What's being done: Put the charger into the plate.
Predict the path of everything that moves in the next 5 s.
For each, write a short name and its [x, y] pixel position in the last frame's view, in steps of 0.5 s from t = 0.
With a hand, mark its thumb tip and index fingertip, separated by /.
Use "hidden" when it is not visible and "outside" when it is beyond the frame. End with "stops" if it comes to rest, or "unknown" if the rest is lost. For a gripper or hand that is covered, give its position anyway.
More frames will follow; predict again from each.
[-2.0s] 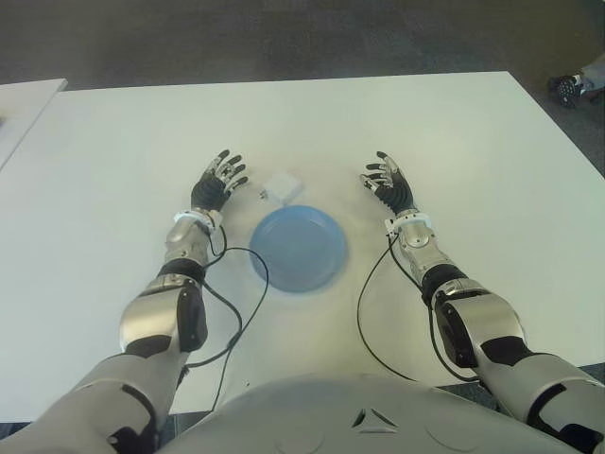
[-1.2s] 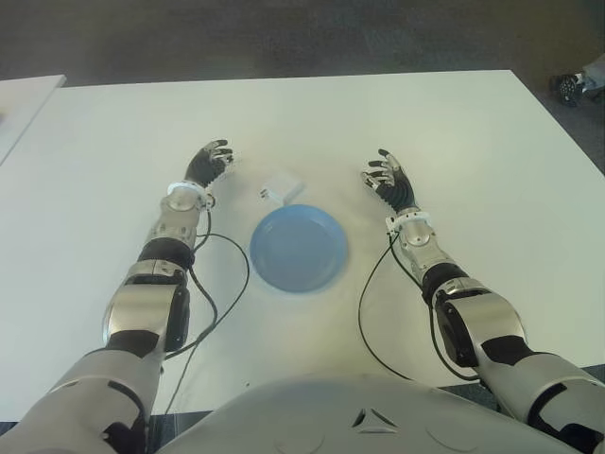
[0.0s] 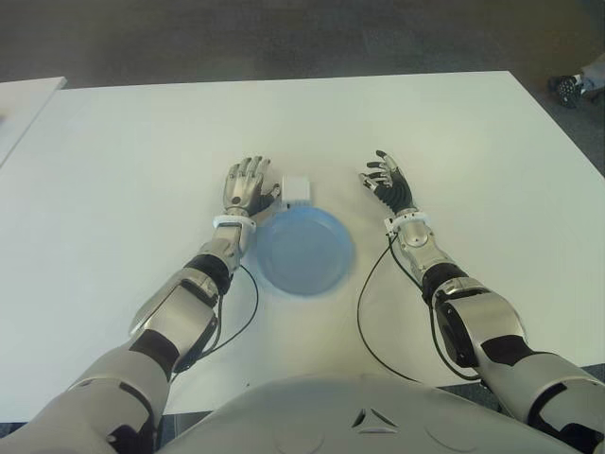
left robot hand: [277, 185]/[268, 160] [282, 185]/[274, 159] [283, 185]/[275, 159] [283, 184]/[275, 159] [276, 154]/[267, 126] [270, 125]/[260, 93] [270, 118]/[256, 81] [273, 124]/[259, 87] [290, 151]/[283, 116] [297, 161]/[293, 131] [295, 166]/[292, 138]
right robot hand: [359, 175]/[376, 152] [358, 175]/[375, 152] [358, 174]/[375, 152] [358, 174]/[374, 152] [358, 174]/[373, 152] [357, 174]/[372, 152] [357, 175]/[372, 153] [356, 176]/[370, 155] [356, 176]/[368, 157] stops

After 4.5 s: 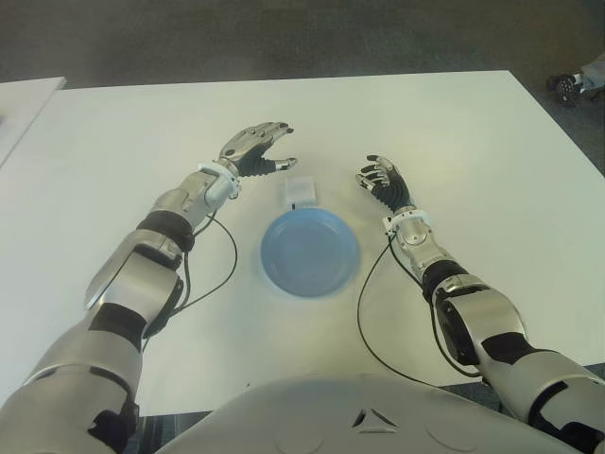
left robot hand: [297, 161]/[293, 131] [295, 166]/[292, 138] [292, 172]/[291, 146] [290, 178]/[289, 153] [289, 184]/[289, 158] [291, 185]/[291, 159] [294, 184]/[295, 157] [296, 180]/[298, 153] [297, 178]/[300, 150] [299, 179]/[301, 152] [300, 182]/[303, 155]
right robot hand: [356, 176]/[367, 157] [355, 177]/[365, 158] [355, 177]/[364, 159] [354, 178]/[363, 160] [351, 181]/[362, 160] [350, 183]/[360, 160] [348, 184]/[359, 160] [347, 185]/[357, 162] stops

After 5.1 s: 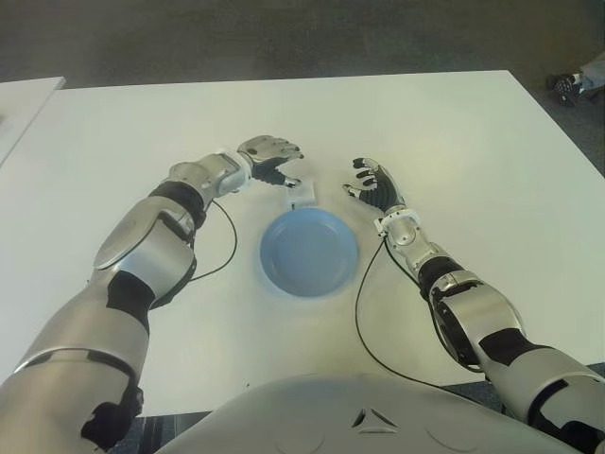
white charger: [300, 192] [300, 192] [300, 192] [300, 192] [298, 192] [291, 193] [279, 194] [273, 193] stops
left robot hand: [301, 183]/[303, 156] [301, 187]/[302, 160] [301, 191]/[300, 164] [301, 196]/[299, 168] [298, 196]/[295, 165] [286, 196]/[283, 161] [267, 193]/[268, 159] [261, 192]/[264, 162] [258, 193]/[261, 163] [258, 193]/[261, 163] [265, 188]/[268, 157]

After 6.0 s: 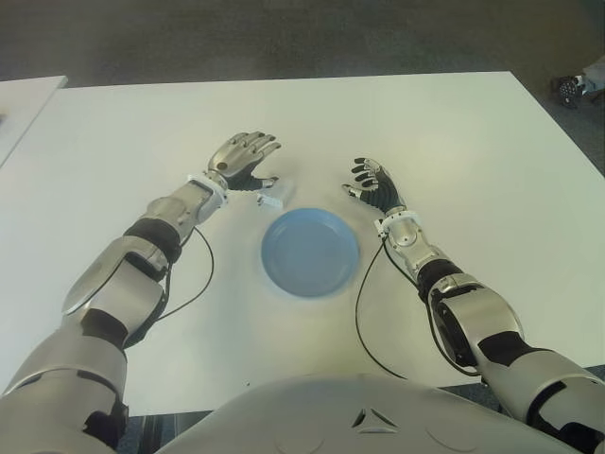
left robot hand: [278, 179]/[281, 146] [282, 180]/[284, 146] [280, 172]/[275, 140] [280, 173]/[271, 144] [281, 177]/[267, 151] [282, 180]/[265, 156] [285, 182]/[269, 158] [288, 184]/[272, 160] [291, 184]/[276, 160] [295, 184]/[279, 160] [296, 186]/[281, 162]

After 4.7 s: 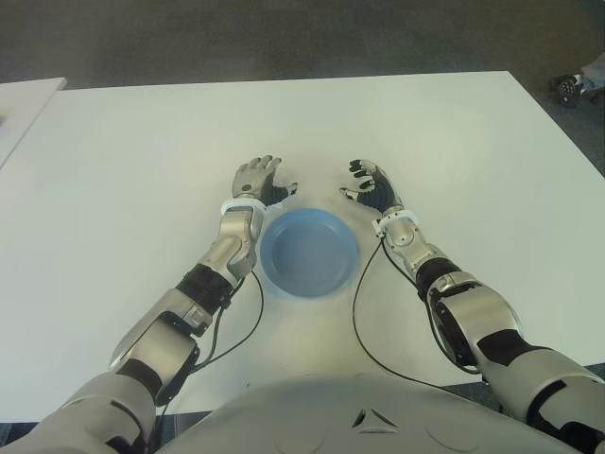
white charger: [276, 193] [277, 193] [279, 193] [280, 193] [281, 193] [277, 190] [272, 187] [269, 185] [264, 187] [260, 193] [259, 199]
left robot hand: [296, 184]/[281, 160] [297, 188]/[281, 164] [297, 192]/[281, 169] [297, 195]/[281, 171] [297, 195]/[281, 171] [293, 192]/[276, 169] [290, 191]/[271, 167] [290, 192]/[266, 165] [288, 192]/[264, 168] [289, 193]/[265, 173] [291, 193]/[267, 174]
right robot hand: [339, 189]/[350, 164] [339, 190]/[349, 169] [338, 190]/[348, 174] stops

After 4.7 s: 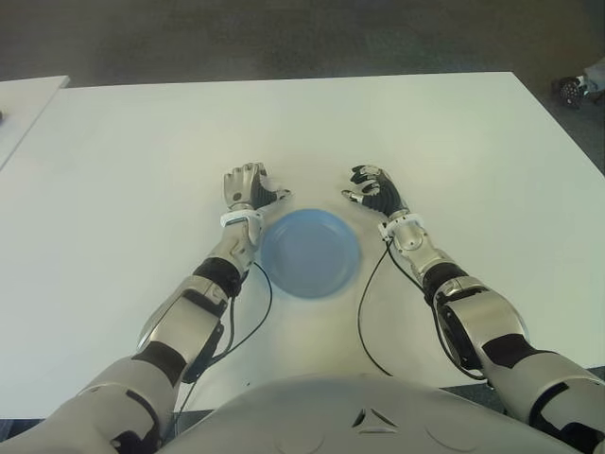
white charger: [260, 196] [259, 201] [260, 204] [260, 205] [259, 205] [259, 203] [259, 202] [259, 199] [260, 193] [264, 189] [267, 185]
left robot hand: [290, 193]/[266, 174] [292, 194]/[268, 175] [291, 191]/[268, 173] [289, 191]/[268, 172] [288, 191]/[267, 171] [288, 189]/[267, 169] [289, 187]/[268, 166] [289, 184]/[268, 163] [289, 175]/[267, 155] [291, 170]/[270, 148] [294, 167]/[275, 142]

